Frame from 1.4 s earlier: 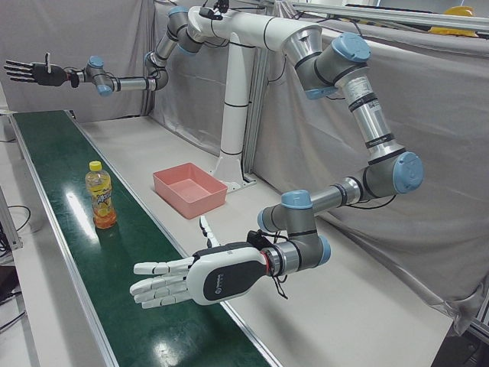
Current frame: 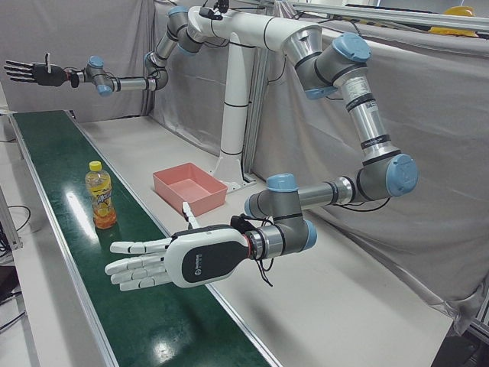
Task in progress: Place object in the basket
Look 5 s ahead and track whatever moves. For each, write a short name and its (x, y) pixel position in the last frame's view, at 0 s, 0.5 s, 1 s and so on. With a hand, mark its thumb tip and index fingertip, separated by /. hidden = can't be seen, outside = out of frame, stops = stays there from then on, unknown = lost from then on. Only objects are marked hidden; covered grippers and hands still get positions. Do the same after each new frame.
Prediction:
orange drink bottle with yellow cap: (101, 196) (101, 196) (101, 196) (101, 196) (101, 196) (101, 196) (101, 196) (101, 196) (104, 195) (108, 194) (114, 190)
right robot hand: (185, 203)/(111, 247) (177, 200)/(103, 239) (169, 196)/(96, 231) (157, 190)/(84, 221) (144, 185)/(72, 211) (135, 179)/(66, 202) (130, 174)/(63, 194) (125, 169)/(60, 186) (117, 167)/(67, 182) (108, 167)/(75, 179) (103, 164)/(85, 174)

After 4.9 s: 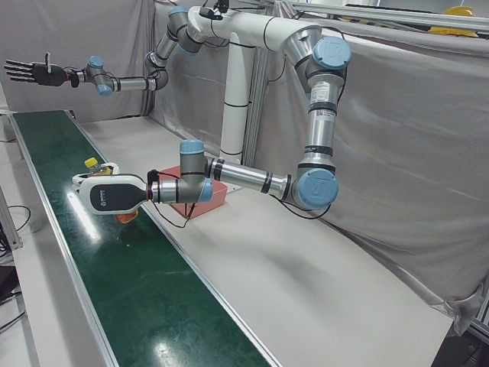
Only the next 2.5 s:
orange drink bottle with yellow cap: (112, 193) (128, 175) (145, 158) (166, 150) (181, 155) (186, 161)
right robot hand: (100, 166)/(82, 177) (120, 151)/(103, 160) (139, 136)/(123, 144) (161, 131)/(149, 138) (177, 139)/(166, 144) (182, 145)/(171, 151)

